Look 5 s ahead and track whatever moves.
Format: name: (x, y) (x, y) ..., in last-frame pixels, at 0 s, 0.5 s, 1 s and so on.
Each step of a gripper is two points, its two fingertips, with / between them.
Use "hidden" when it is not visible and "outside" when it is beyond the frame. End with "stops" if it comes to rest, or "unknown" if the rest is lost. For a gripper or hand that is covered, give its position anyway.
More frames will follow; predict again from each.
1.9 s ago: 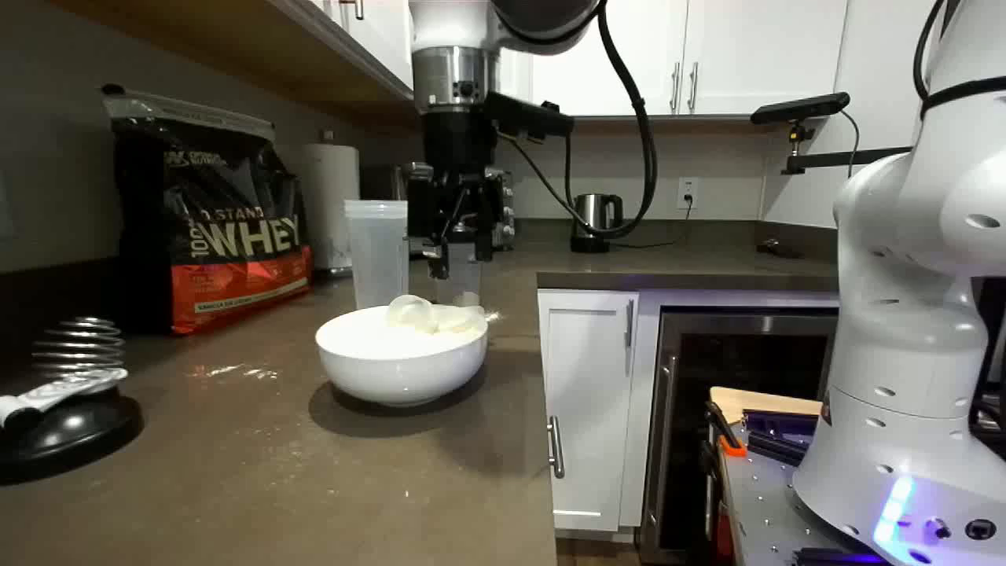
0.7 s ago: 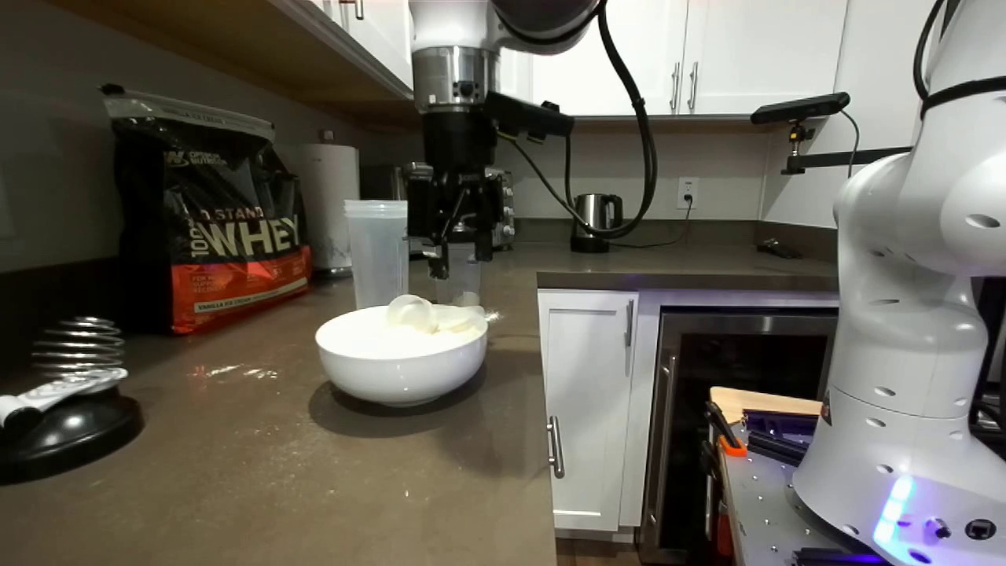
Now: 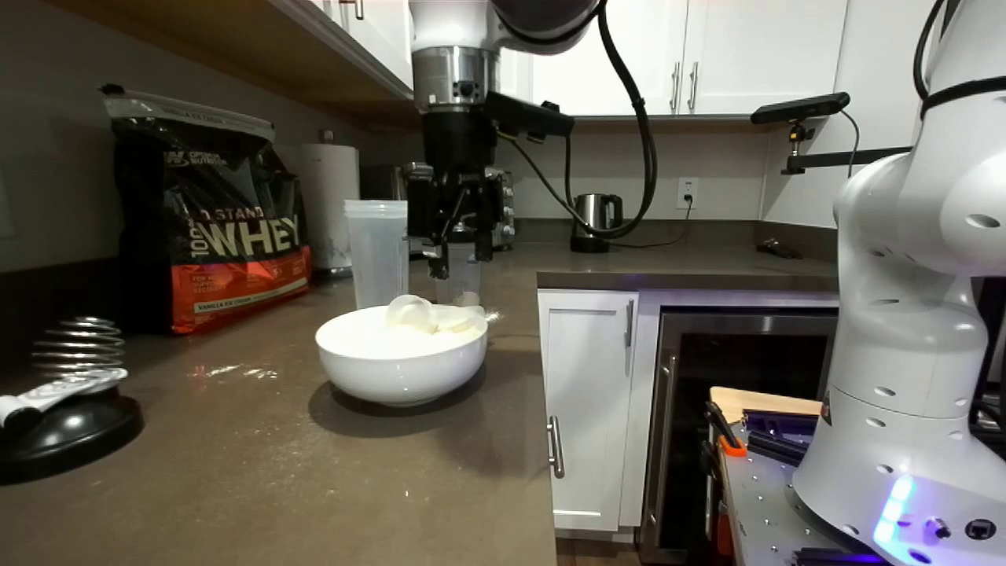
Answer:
black two-finger robot gripper: (440, 277)/(484, 259) (440, 277)/(484, 259) (440, 277)/(484, 259) (433, 277)/(478, 259) (413, 272)/(461, 256) (392, 267)/(444, 252) (350, 278)/(405, 260) (317, 326)/(364, 285) (266, 343)/(312, 289) (222, 344)/(270, 285) (175, 347)/(226, 283)

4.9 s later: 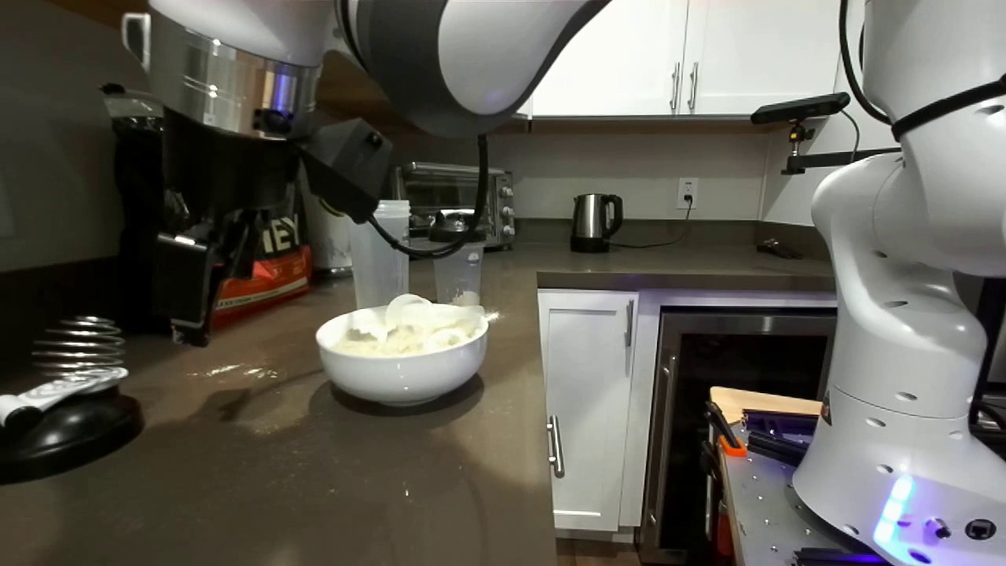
black two-finger robot gripper: (190, 344)/(239, 281) (132, 355)/(192, 286) (85, 367)/(155, 293) (58, 382)/(134, 304) (48, 397)/(123, 317) (40, 396)/(112, 322) (41, 391)/(108, 322) (46, 393)/(110, 324) (54, 395)/(103, 338) (63, 391)/(91, 351) (65, 386)/(84, 355)

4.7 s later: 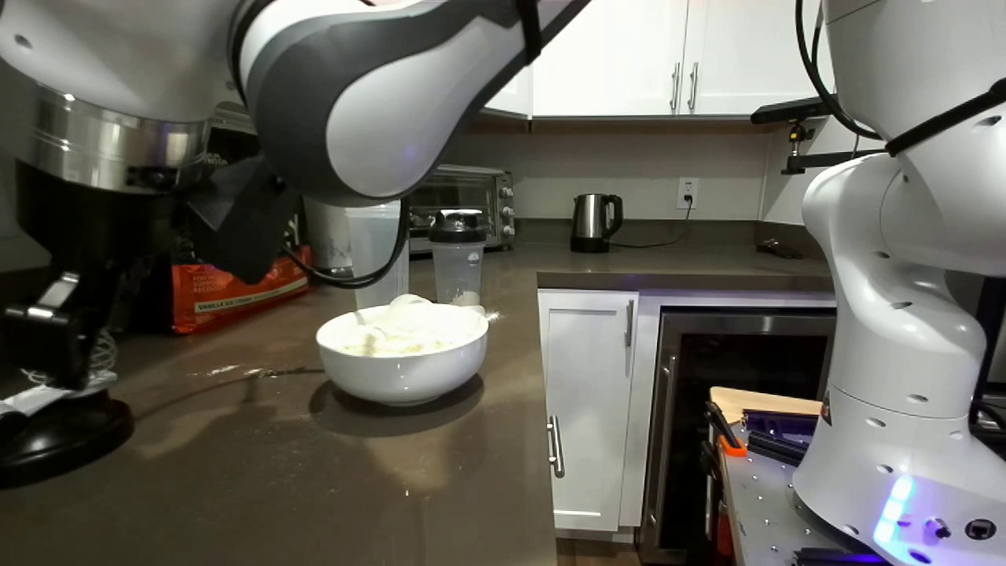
black two-finger robot gripper: (66, 388)/(86, 355) (65, 384)/(83, 355) (63, 379)/(79, 355) (58, 381)/(90, 340) (50, 382)/(108, 319) (52, 384)/(105, 324) (59, 388)/(94, 340) (64, 391)/(81, 360) (61, 391)/(82, 357) (51, 393)/(94, 342) (46, 383)/(97, 331)

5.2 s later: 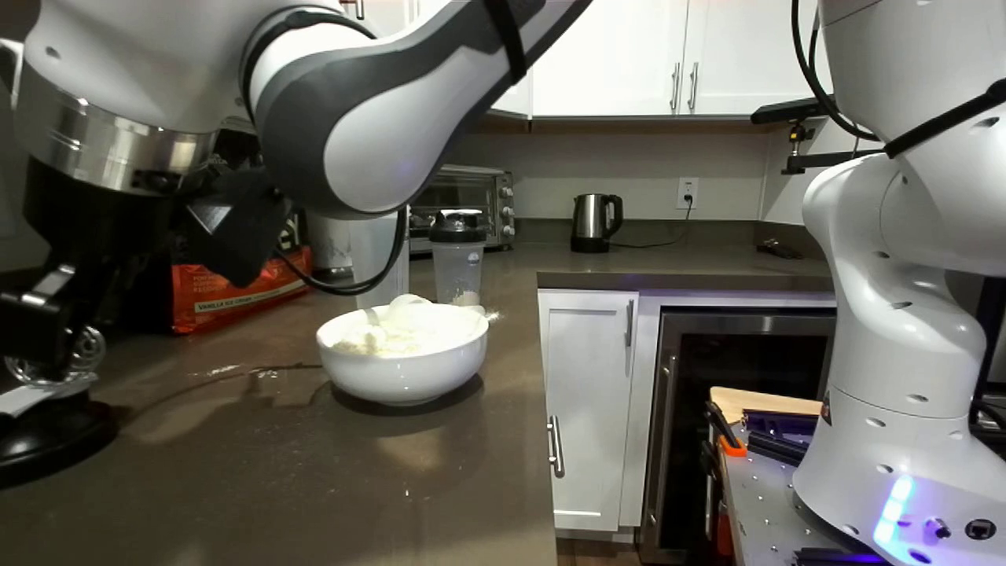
metal wire whisk ball: (55, 354) (58, 352) (53, 351) (51, 344) (70, 334) (111, 321) (140, 302) (161, 275) (184, 244) (203, 219) (233, 199)
black two-finger robot gripper: (44, 379)/(99, 327) (47, 374)/(89, 332) (50, 366)/(75, 338) (52, 353)/(69, 335) (70, 340)/(85, 325) (109, 327)/(124, 313) (139, 307)/(154, 293) (161, 277)/(176, 266) (182, 245)/(196, 236) (200, 219)/(216, 211) (229, 197)/(246, 191)

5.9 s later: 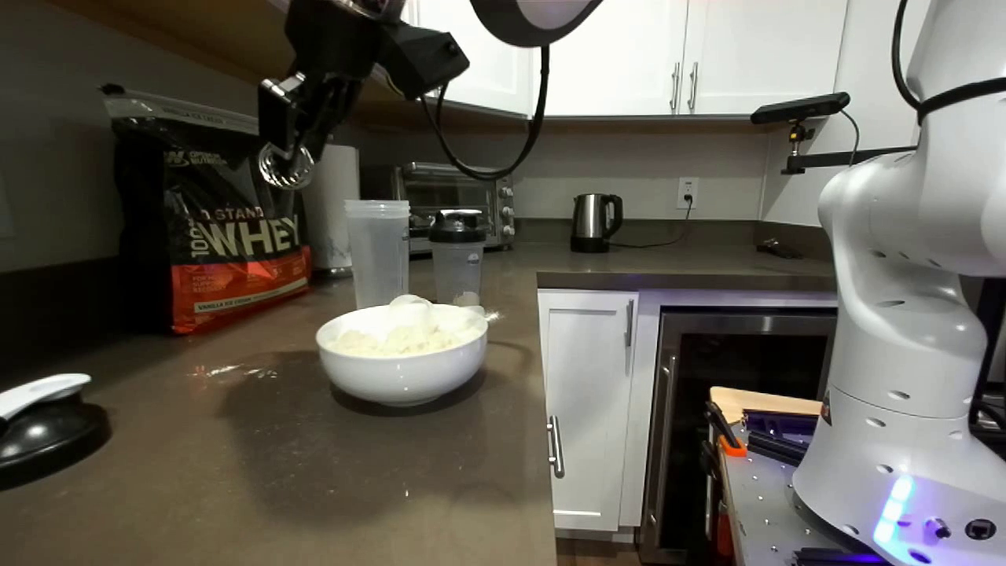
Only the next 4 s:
metal wire whisk ball: (286, 165) (311, 156) (336, 148) (350, 200) (363, 253) (376, 302) stops
black two-finger robot gripper: (281, 160)/(300, 157) (306, 153)/(323, 150) (330, 146)/(346, 143) (345, 158)/(362, 154) (359, 170)/(379, 166) (372, 181)/(395, 176) (358, 183)/(398, 175) (358, 174)/(409, 167) (373, 165)/(421, 160)

